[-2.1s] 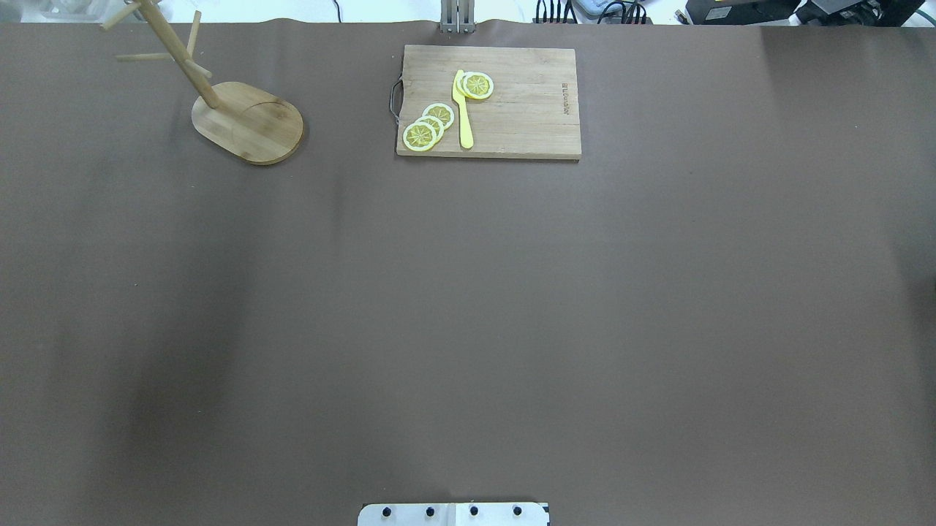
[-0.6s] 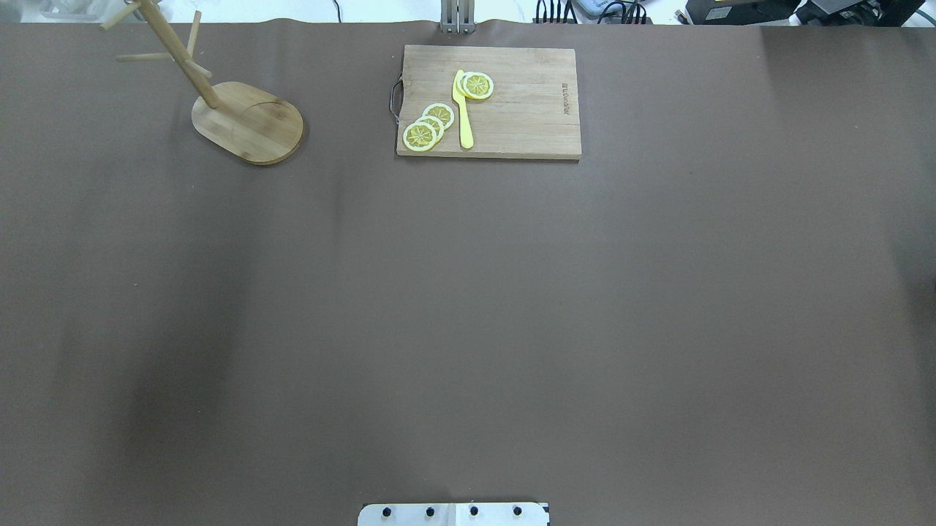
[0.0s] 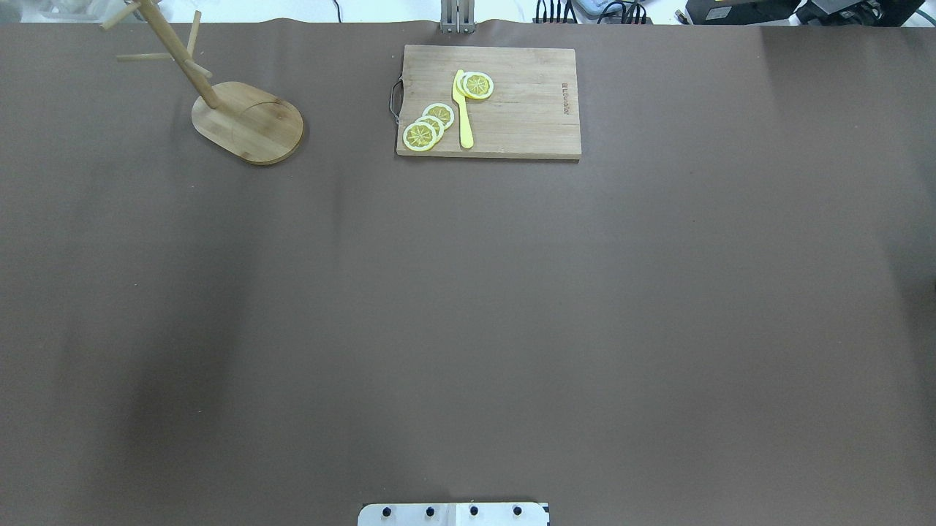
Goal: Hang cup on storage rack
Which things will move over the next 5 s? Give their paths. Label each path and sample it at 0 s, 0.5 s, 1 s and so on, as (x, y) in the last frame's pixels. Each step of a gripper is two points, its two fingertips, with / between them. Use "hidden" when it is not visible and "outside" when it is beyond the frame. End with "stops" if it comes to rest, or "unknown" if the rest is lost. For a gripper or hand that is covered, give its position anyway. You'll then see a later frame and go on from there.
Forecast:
blue mug: hidden (932, 289) (910, 212) (786, 147) (606, 162) (487, 223) (455, 248) (439, 262) stops
robot's right gripper: outside outside outside (848, 142)/(850, 144) (631, 151)/(633, 152) (521, 215)/(523, 216) (487, 230)/(489, 232) (474, 241)/(477, 243) (460, 239)/(476, 252) (458, 172)/(503, 210) (565, 122)/(616, 160)

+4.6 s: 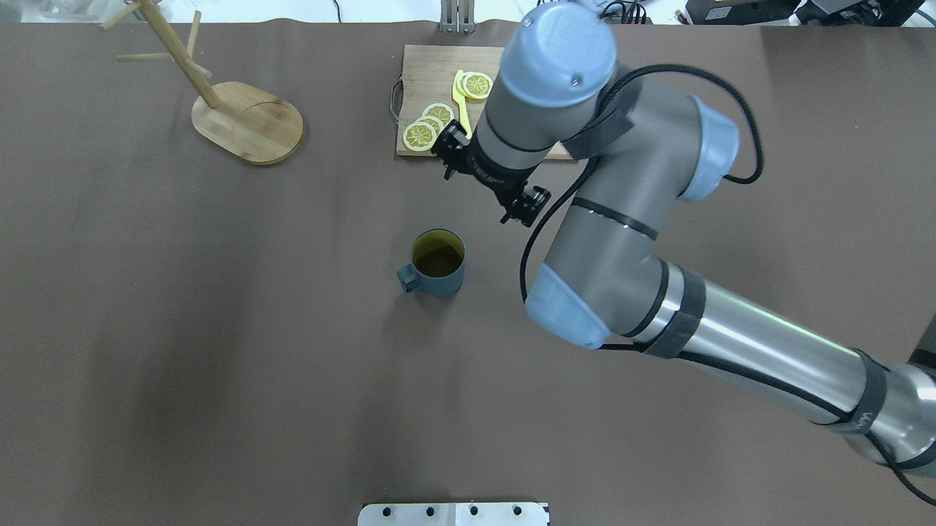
blue mug: (434, 263) (434, 263) (434, 263) (434, 263) (434, 263) (434, 263) (434, 263) (438, 253) (443, 238) (448, 224) (393, 164)
robot's left gripper: outside outside (88, 165)/(132, 163) (232, 206)/(274, 210) (340, 251)/(383, 270) (369, 257)/(406, 284) (380, 258)/(415, 288) (397, 262)/(426, 286) (415, 269)/(424, 276) (429, 253)/(438, 259) (377, 174)/(385, 170)
robot's right gripper: (466, 165)/(512, 203) (580, 117)/(632, 155) (695, 110)/(752, 141) (776, 124)/(836, 146) (783, 129)/(843, 149) (780, 128)/(840, 148) (779, 128)/(839, 148) (779, 127)/(839, 148) (773, 120)/(832, 140) stops

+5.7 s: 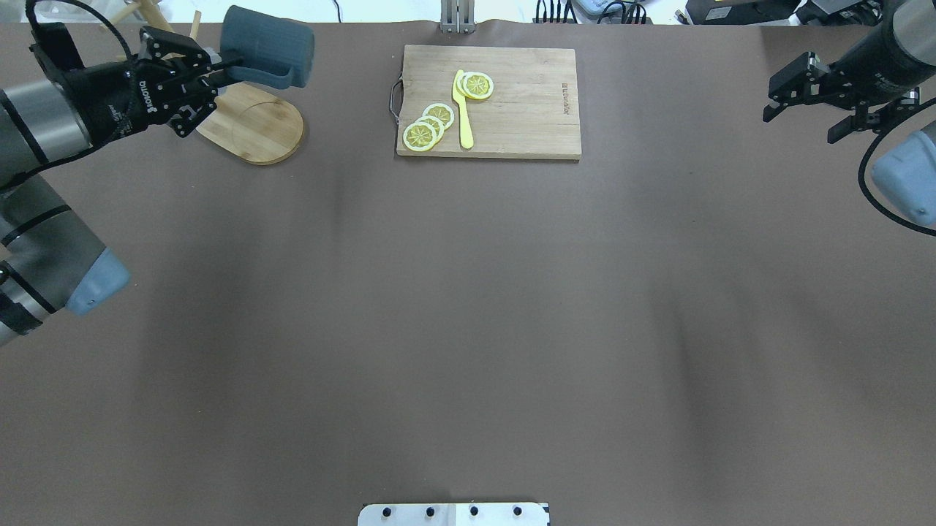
blue mug: (268, 47) (242, 17) (238, 3) hidden hidden hidden hidden (200, 9) (198, 11) stops
robot's left gripper: (243, 72)/(240, 58) (218, 37)/(211, 23) (220, 10)/outside (214, 2)/outside outside outside outside (191, 11)/outside (184, 23)/(174, 10) (179, 28)/(169, 15) (179, 30)/(169, 17)

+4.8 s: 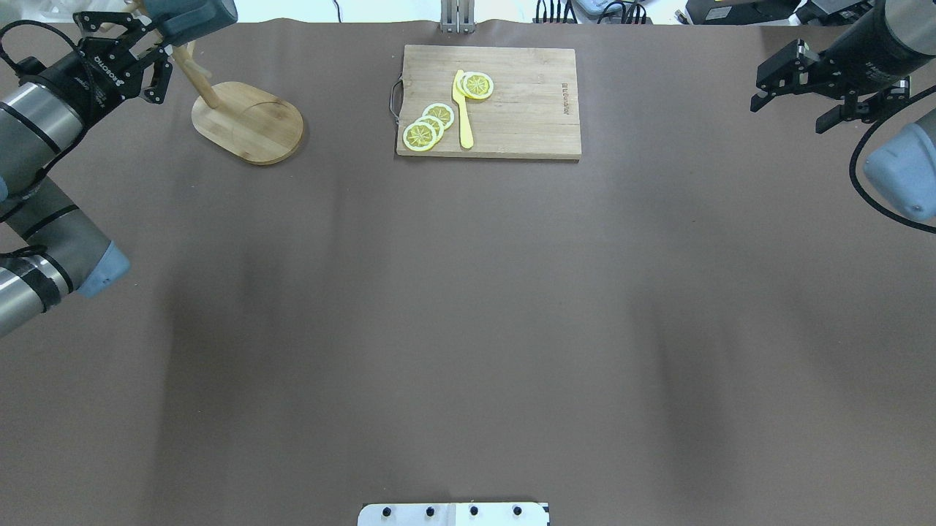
robot's left gripper: (178, 29)/(168, 17) (184, 36)/(173, 21) (185, 45)/(155, 3) (156, 16)/outside (163, 23)/outside (63, 6)/outside outside outside outside outside outside
robot's right gripper: (756, 106)/(817, 125) (754, 105)/(815, 126) (753, 105)/(813, 125) (752, 105)/(812, 125) (752, 105)/(812, 126) (765, 110)/(826, 129) (844, 130)/(909, 141) outside outside outside outside

